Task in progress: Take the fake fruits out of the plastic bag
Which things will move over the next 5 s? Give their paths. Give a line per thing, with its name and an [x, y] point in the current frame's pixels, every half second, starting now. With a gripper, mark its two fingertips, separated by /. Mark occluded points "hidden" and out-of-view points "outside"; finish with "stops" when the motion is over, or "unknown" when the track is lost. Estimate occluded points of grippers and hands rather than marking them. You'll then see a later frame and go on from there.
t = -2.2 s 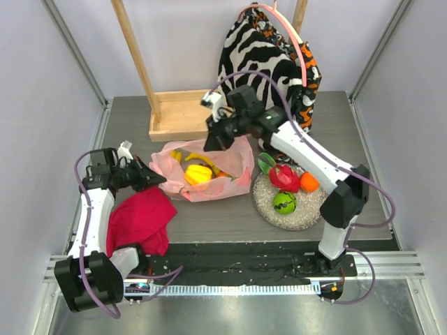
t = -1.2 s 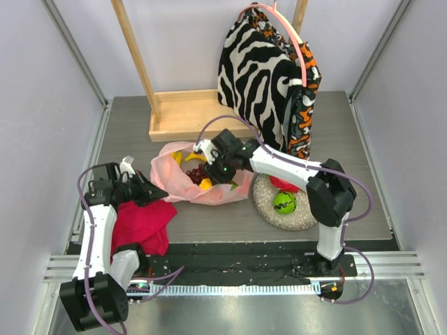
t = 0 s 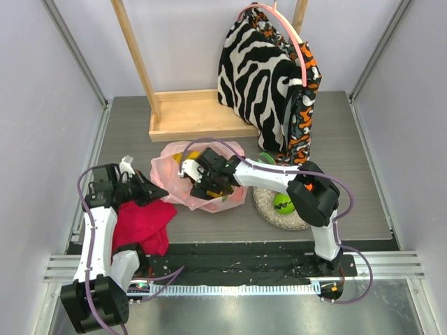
pink plastic bag: [199, 176] [200, 174] [215, 170] [216, 171] [215, 170] [215, 170] [215, 170] [215, 170] [215, 170] [211, 173] [210, 177]
yellow bell pepper: [214, 190] [212, 173] [272, 140] [263, 130] [298, 134] [326, 194] [317, 197] stops
single yellow banana: [201, 160] [202, 162] [211, 167] [210, 165] [210, 165] [210, 165] [210, 165] [210, 165] [210, 165] [208, 166] [207, 164]
bunch of yellow bananas: [177, 166] [177, 165] hidden hidden [190, 167] stops
orange-green mango: [225, 191] [225, 184] hidden [234, 182] [234, 182] [234, 182] [234, 182] [234, 182] [235, 183] [233, 185] [229, 188]
dark red grapes: hidden [196, 177] [202, 171] [204, 172] [204, 172] [204, 172] [204, 172] [204, 172] [204, 173] [200, 176] [199, 176]
robot's left gripper: [167, 192]/[167, 192] [166, 191]/[166, 191] [166, 189]/[166, 189] [164, 181]/[164, 181] [163, 181]/[163, 181] [163, 181]/[163, 181] [163, 181]/[163, 181] [163, 181]/[163, 181] [165, 182]/[165, 182] [168, 181]/[168, 181] [168, 191]/[168, 191]
robot's right gripper: [208, 199]/[213, 179] [212, 178]/[217, 156] [266, 148]/[280, 131] [252, 127]/[263, 116] [295, 157]/[309, 136] [322, 205]/[329, 184] [313, 203]/[320, 183] [313, 200]/[323, 178] [248, 132]/[254, 112] [213, 201]/[214, 192] [212, 191]/[215, 179]

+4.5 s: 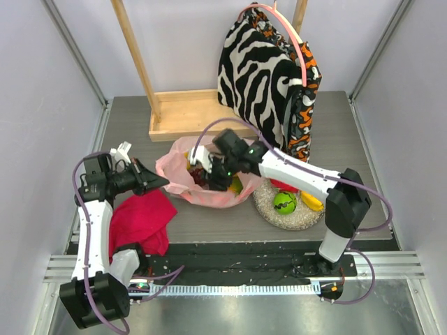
pink plastic bag: [211, 172] [210, 177] [211, 177] [211, 174] [211, 168] [210, 167] [212, 167] [210, 167] [209, 167] [207, 167] [205, 166]
single yellow banana: [208, 166] [207, 165] [207, 164] [211, 157] [218, 142] [213, 166] [255, 216] [263, 212] [268, 204] [271, 200] [271, 200]
robot's left gripper: [168, 180]/[168, 180] [169, 191]/[169, 191] [168, 193]/[168, 193] [168, 194]/[168, 194] [168, 192]/[168, 192] [165, 180]/[165, 180] stops
robot's right gripper: [210, 191]/[211, 183] [215, 199]/[217, 187] [220, 172]/[226, 163] [216, 178]/[223, 168] [223, 153]/[228, 147] [229, 170]/[231, 161] [276, 205]/[274, 196] [277, 187]/[271, 181] [275, 180]/[268, 175] [277, 186]/[262, 173] [234, 164]/[230, 152]

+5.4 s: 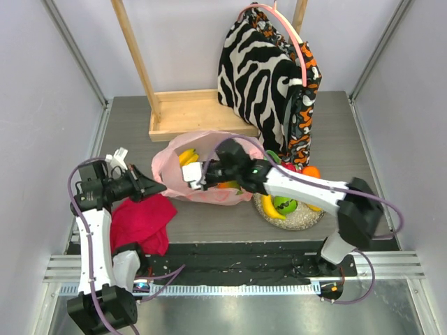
pink plastic bag: [207, 167] [204, 174] [199, 177] [206, 175] [208, 174] [209, 174] [207, 176] [206, 177] [208, 178] [211, 175] [211, 174]
orange-green mango: [228, 186] hidden [228, 188] [229, 186] [231, 186] [232, 188] hidden hidden [237, 195] [237, 189] [237, 187]
robot's left gripper: [165, 186]/[165, 186] [161, 191]/[161, 191] [150, 202]/[150, 202] [157, 201]/[157, 201] [158, 200]/[158, 200] [163, 196]/[163, 196] [163, 190]/[163, 190] [165, 198]/[165, 198] stops
robot's right gripper: [189, 180]/[188, 172] [182, 204]/[182, 196] [193, 159]/[199, 150] [224, 181]/[230, 159] [233, 177]/[236, 162] [209, 157]/[211, 149] [206, 162]/[209, 152] [226, 205]/[228, 195] [216, 181]/[221, 165] [227, 170]/[237, 151] [227, 172]/[233, 158]

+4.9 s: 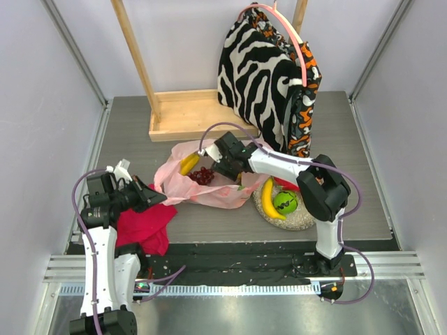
pink plastic bag: [212, 174] [209, 169] [207, 168] [207, 167] [207, 167] [207, 168] [206, 170] [202, 174] [200, 176] [200, 177] [203, 171]
yellow lemon: [236, 174] [212, 158] [275, 181] hidden hidden hidden [309, 215] stops
bunch of yellow bananas: [187, 169] [187, 167] [187, 166] [187, 166] [187, 166] [187, 166] [185, 170] [183, 180] [182, 186] [182, 186] [190, 180]
orange-green mango: [237, 188] [236, 185] [235, 188] [235, 188] [235, 188] [236, 188] [236, 189] [232, 186] [230, 183] [230, 183] [231, 172]
dark red grapes: [201, 177] [202, 176] [202, 176] [202, 176] [202, 176] [202, 176] [198, 180] [196, 185] [196, 187] [196, 187] [203, 176]
robot's left gripper: [165, 196]/[165, 196] [165, 195]/[165, 195] [160, 188]/[160, 188] [159, 189]/[159, 189] [159, 190]/[159, 190] [160, 191]/[160, 191] [161, 192]/[161, 192] [162, 195]/[162, 195] [165, 203]/[165, 203] stops
robot's right gripper: [231, 174]/[237, 161] [205, 156]/[210, 139] [276, 185]/[279, 166] [310, 228]/[304, 211] [311, 226]/[303, 208] [308, 212]/[302, 185] [219, 151]/[224, 127] [183, 175]/[192, 163] [171, 170]/[189, 164] [172, 172]/[190, 172] [173, 168]/[181, 168]

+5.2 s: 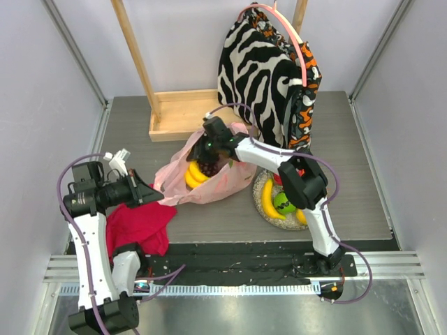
pink plastic bag: [206, 166] [203, 168] [203, 167] [202, 158] [205, 156] [203, 156] [205, 157] stops
bunch of yellow bananas: [197, 175] [193, 174] [193, 172] [191, 156] [190, 108] [262, 146] [311, 178] [284, 188] [271, 193] [274, 195] [276, 196]
dark red grapes: [209, 166] [205, 165] [206, 162] [207, 153] [207, 155] [206, 154] [206, 154] stops
small green watermelon: [285, 202] [285, 202] [285, 202] [285, 202] [285, 202] [285, 202] [285, 202] [285, 202] [285, 202] [289, 201] [294, 200]
red dragon fruit: [285, 174] [285, 174] [285, 174] [285, 174] [285, 174] [285, 174] [285, 174] [287, 175] [288, 175] [292, 176] [295, 177]
robot's left gripper: [163, 195]/[163, 195] [161, 195]/[161, 195] [161, 192]/[161, 192] [158, 174]/[158, 174] [160, 169]/[160, 169] [159, 165]/[159, 165] [160, 164]/[160, 164] [161, 168]/[161, 168] [161, 172]/[161, 172] stops
robot's right gripper: [190, 159]/[197, 160] [184, 159]/[195, 161] [186, 158]/[192, 159] [180, 154]/[183, 153] [178, 103]/[179, 99] [245, 144]/[247, 137] [300, 179]/[304, 175] [260, 192]/[265, 191] [258, 179]/[265, 180] [263, 179]/[270, 181] [269, 180]/[277, 182]

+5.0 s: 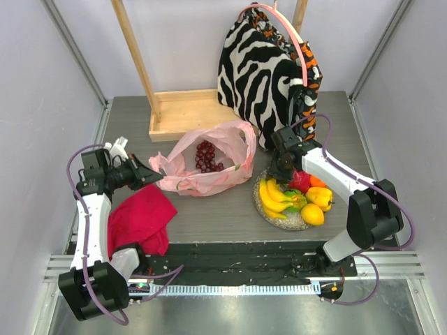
pink plastic bag: [206, 159] [206, 159] [205, 158] [204, 159] [205, 171] [208, 179] stops
orange-green mango: hidden hidden hidden [232, 171] [232, 177] [233, 181] [232, 179] [230, 180] [227, 182] [216, 171] [220, 172]
dark red grapes: [207, 157] [207, 157] [207, 157] [207, 159] [207, 163] stops
robot's left gripper: [162, 176]/[162, 176] [162, 176]/[162, 176] [162, 175]/[162, 175] [163, 180]/[163, 180] [167, 197]/[167, 197] [175, 217]/[175, 217] [173, 210]/[173, 210] [173, 207]/[173, 207] [173, 206]/[173, 206] [176, 208]/[176, 208] [175, 197]/[175, 197]
robot's right gripper: [269, 180]/[277, 182] [261, 175]/[278, 180] [249, 159]/[272, 162] [217, 154]/[226, 147] [226, 202]/[234, 194] [230, 171]/[242, 153] [208, 190]/[214, 178] [223, 184]/[235, 165] [230, 187]/[237, 170] [198, 175]/[204, 160] [225, 169]/[230, 150]

